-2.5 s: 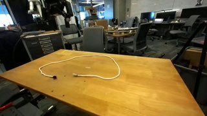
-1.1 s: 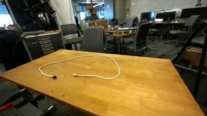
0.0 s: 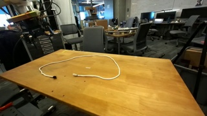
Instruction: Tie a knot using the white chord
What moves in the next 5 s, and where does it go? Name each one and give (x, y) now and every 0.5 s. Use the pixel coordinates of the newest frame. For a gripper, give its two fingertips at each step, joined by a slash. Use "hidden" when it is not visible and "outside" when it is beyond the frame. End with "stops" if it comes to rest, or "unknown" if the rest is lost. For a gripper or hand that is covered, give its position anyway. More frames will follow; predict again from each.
white cord: (81, 67) (81, 67) (81, 67) (81, 67) (81, 67) (81, 67) (82, 67) (85, 67) (89, 67) (95, 67) (95, 70)
gripper: (53, 43)/(39, 48) (54, 43)/(41, 48) (58, 51)/(46, 54) (54, 59)/(42, 63) (52, 66)/(38, 71) (56, 72)/(48, 76) (55, 74)/(54, 75) (59, 70)/(57, 70) (72, 57)/(71, 57) (88, 64)/(87, 64) (90, 71)/(89, 71)

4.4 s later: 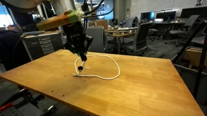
white cord: (95, 67) (95, 69) (96, 73) (96, 77) stops
gripper: (86, 60)/(85, 60) (91, 70)/(90, 70) (89, 73)/(83, 73) (84, 69)/(71, 72) (76, 67)/(66, 65) (75, 67)/(67, 64) (80, 75)/(75, 70) (81, 76)/(75, 71) (81, 77)/(77, 74) (78, 78)/(77, 77) (68, 69)/(67, 69)

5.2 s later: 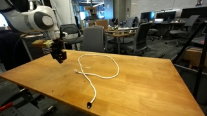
white cord: (95, 76) (95, 76) (95, 76) (95, 76) (95, 76) (95, 76) (95, 76) (96, 76) (96, 76) (94, 75) (84, 72)
gripper: (62, 64)/(61, 64) (67, 65)/(60, 65) (66, 63)/(60, 61) (67, 65)/(62, 62) (66, 70)/(62, 65) (83, 69)/(79, 64) (83, 71)/(80, 66) (82, 76)/(80, 70) (81, 72)/(80, 71) (76, 69)/(76, 69) (52, 59)/(52, 59)

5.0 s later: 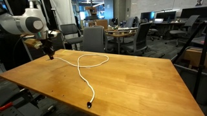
white cord: (84, 72) (75, 72) (79, 72) (83, 71) (85, 71) stops
gripper: (52, 59)/(52, 59) (24, 59)/(23, 59) (44, 58)/(44, 58) (73, 44)/(73, 45) (83, 52)/(83, 52) (83, 56)/(82, 56) (88, 57)/(87, 57) (91, 57)/(87, 58) (100, 55)/(91, 58) (99, 60)/(91, 61) (97, 61)/(94, 61)

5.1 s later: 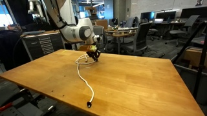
white cord: (85, 72) (86, 72) (84, 72) (81, 71) (77, 73) stops
gripper: (97, 61)/(95, 61) (97, 61)/(96, 61) (91, 59)/(90, 59) (77, 48)/(76, 48) (70, 57)/(69, 57) (71, 62)/(69, 61) (80, 54)/(73, 54) (85, 55)/(77, 56) (86, 59)/(77, 59) (84, 61)/(75, 61) (84, 63)/(77, 63)

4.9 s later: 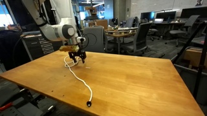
white cord: (78, 72) (78, 72) (79, 72) (83, 68) (97, 67) (110, 76) stops
gripper: (84, 63)/(76, 62) (84, 63)/(81, 63) (87, 58)/(86, 58) (96, 41)/(95, 41) (113, 32)/(111, 32) (132, 31)/(124, 32) (111, 49)/(102, 46) (86, 61)/(81, 56) (89, 62)/(84, 57) (95, 68)/(90, 62) (101, 71)/(96, 65)

